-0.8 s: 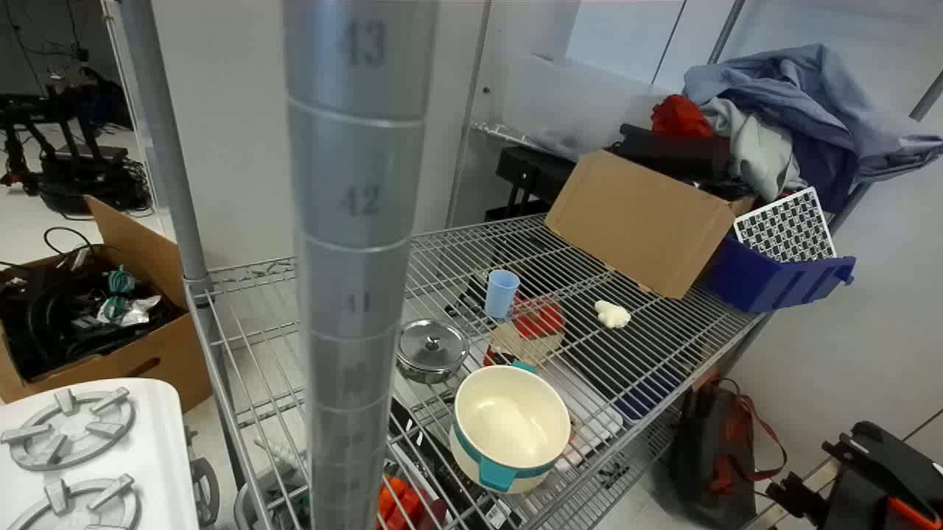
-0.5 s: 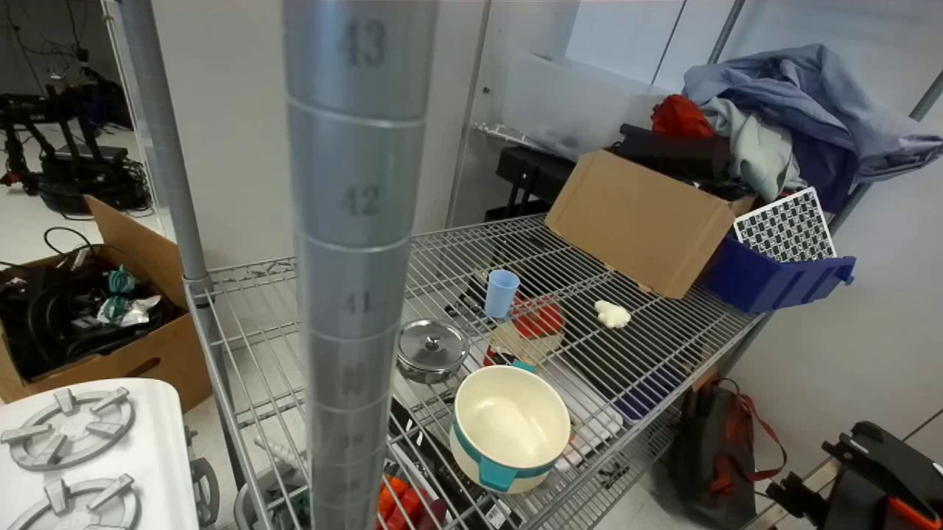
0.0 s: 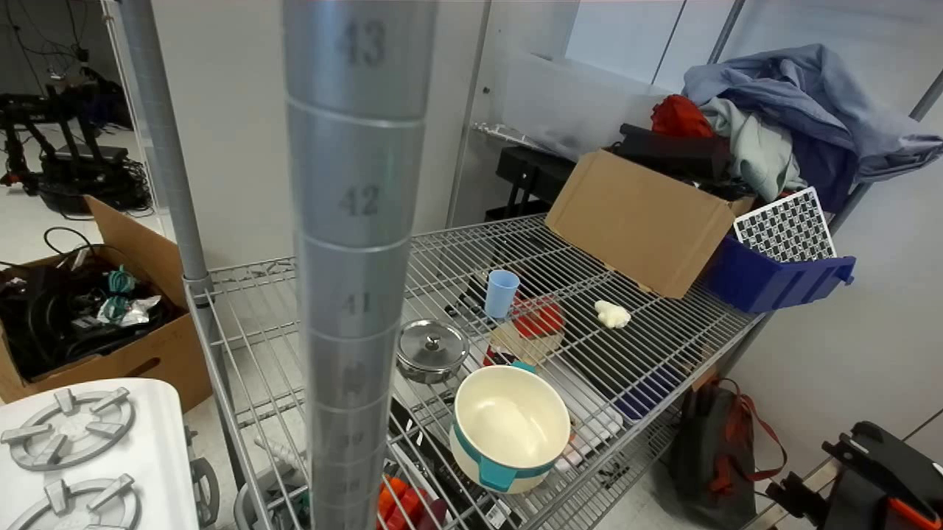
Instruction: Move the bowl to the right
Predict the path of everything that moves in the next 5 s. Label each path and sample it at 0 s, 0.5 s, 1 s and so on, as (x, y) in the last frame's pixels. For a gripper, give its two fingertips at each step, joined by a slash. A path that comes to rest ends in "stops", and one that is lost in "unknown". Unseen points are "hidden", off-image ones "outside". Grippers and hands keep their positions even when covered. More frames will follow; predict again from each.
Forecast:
cream bowl with teal handles: (510, 427) (510, 427) (510, 427) (510, 427) (510, 427) (510, 427) (510, 427) (514, 427) (543, 407) (625, 385) (702, 357)
gripper: outside outside outside (760, 338)/(731, 367) (660, 382)/(607, 411) (614, 418)/(550, 447) (599, 417)/(538, 440) (573, 428)/(549, 436) (567, 401)/(563, 402) (671, 387)/(666, 388) (750, 360)/(746, 360)

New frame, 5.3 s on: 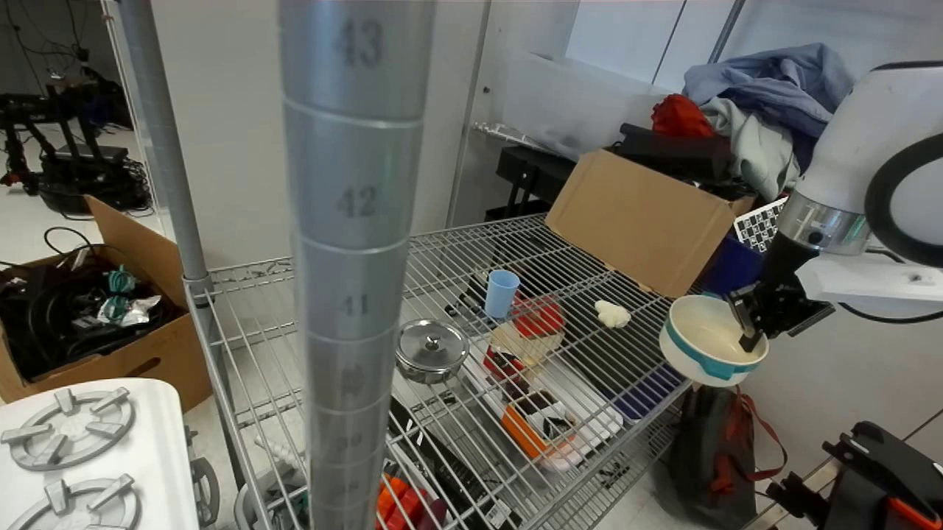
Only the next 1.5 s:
cream bowl with teal handles: (713, 340) (686, 347) (660, 353) (635, 359)
gripper: (750, 351)/(746, 351) (700, 371)/(696, 371) (665, 373)/(660, 373) (699, 377)/(663, 376)

